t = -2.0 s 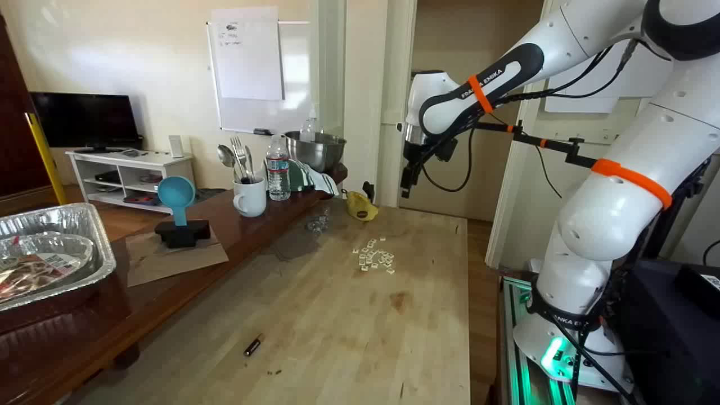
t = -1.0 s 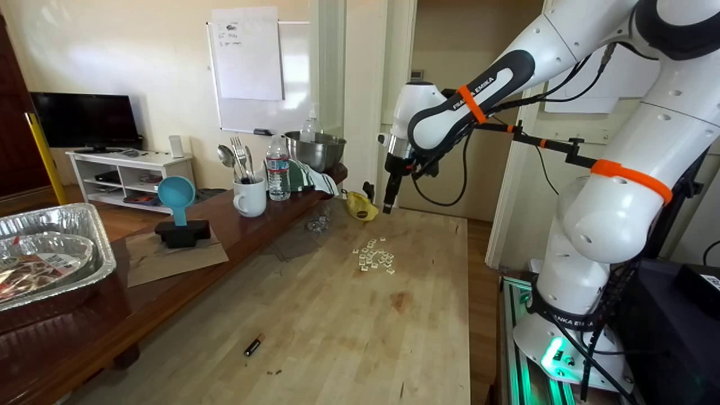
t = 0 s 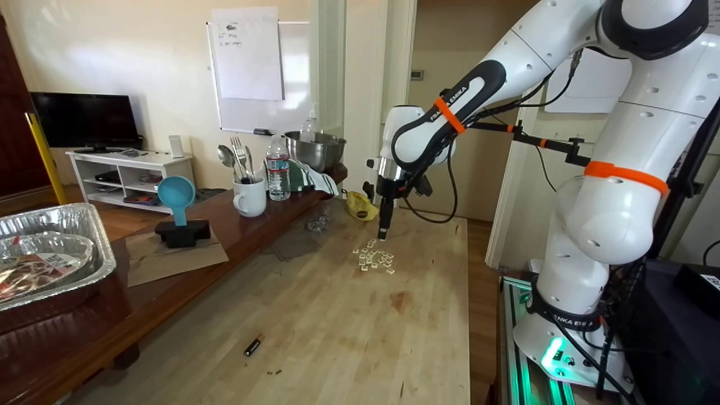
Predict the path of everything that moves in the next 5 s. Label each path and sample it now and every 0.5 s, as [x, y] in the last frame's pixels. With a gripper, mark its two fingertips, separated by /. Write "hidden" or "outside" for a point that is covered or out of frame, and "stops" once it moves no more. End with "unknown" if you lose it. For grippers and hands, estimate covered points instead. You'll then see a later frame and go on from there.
gripper: [382, 225]/[382, 238] [379, 249]/[379, 257] [370, 260]/[370, 261] [366, 265]/[366, 265] [361, 269]/[361, 269] [353, 271]/[353, 271] [353, 263]/[353, 263] [359, 260]/[359, 260] [359, 261]/[359, 261] [356, 262]/[356, 262] [353, 264]/[353, 264]

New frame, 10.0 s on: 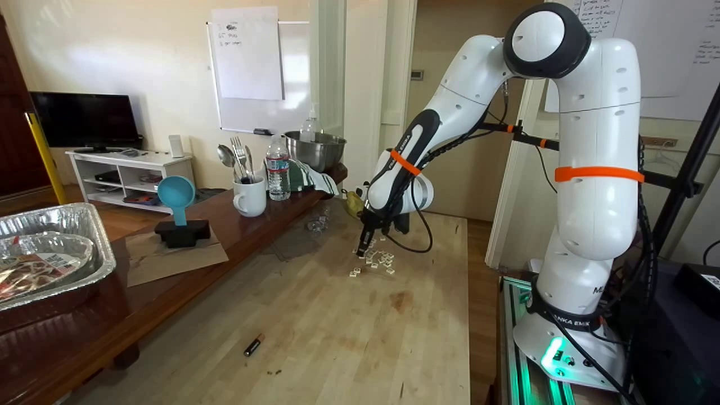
small white letter tile: [361, 256] [358, 262] [357, 265] [357, 266] [357, 268] [357, 269] stops
gripper: [360, 255]/[360, 255] [356, 259]/[356, 259] [354, 261]/[354, 261] [355, 263]/[355, 263] [355, 264]/[355, 264] [355, 265]/[355, 266] [355, 266]/[355, 266] [354, 268]/[354, 269] [354, 271]/[354, 271] stops

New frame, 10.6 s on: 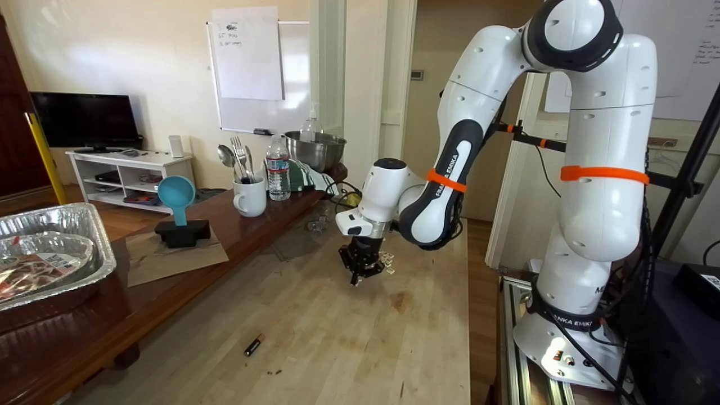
gripper: [354, 283]/[354, 283] [356, 283]/[356, 283] [356, 283]/[356, 283] [357, 282]/[357, 283] [359, 282]/[359, 282] [359, 282]/[359, 282] [359, 282]/[359, 282] [359, 283]/[360, 283] [356, 277]/[357, 277] [357, 262]/[357, 262] [362, 249]/[362, 250]

